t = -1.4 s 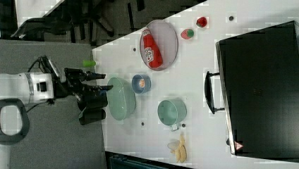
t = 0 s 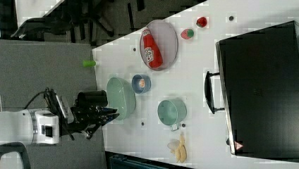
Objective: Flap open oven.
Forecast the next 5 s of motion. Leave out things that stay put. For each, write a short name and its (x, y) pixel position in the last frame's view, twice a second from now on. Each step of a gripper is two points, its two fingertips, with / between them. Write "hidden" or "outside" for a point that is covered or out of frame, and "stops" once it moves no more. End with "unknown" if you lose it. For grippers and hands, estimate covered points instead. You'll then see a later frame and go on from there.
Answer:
oven door with black handle: (221, 92) (221, 92) (221, 92) (221, 92) (221, 92) (220, 92) (218, 92) (213, 91) stops
black robot gripper: (117, 110)/(120, 114) (138, 104)/(141, 108) (181, 100)/(181, 104) (211, 97)/(209, 100) (223, 96)/(221, 98) (222, 94)/(219, 95) (217, 92)/(215, 94) (206, 92)/(204, 93) (203, 93)/(201, 95) (182, 92)/(181, 94) (157, 90)/(157, 93)

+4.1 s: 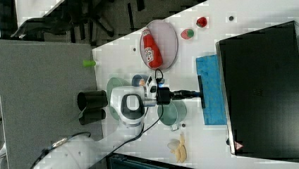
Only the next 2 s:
black robot gripper: (203, 94)/(201, 95) (178, 92)/(177, 94) (153, 89)/(154, 93) (130, 89)/(131, 94) (115, 104)/(114, 110)

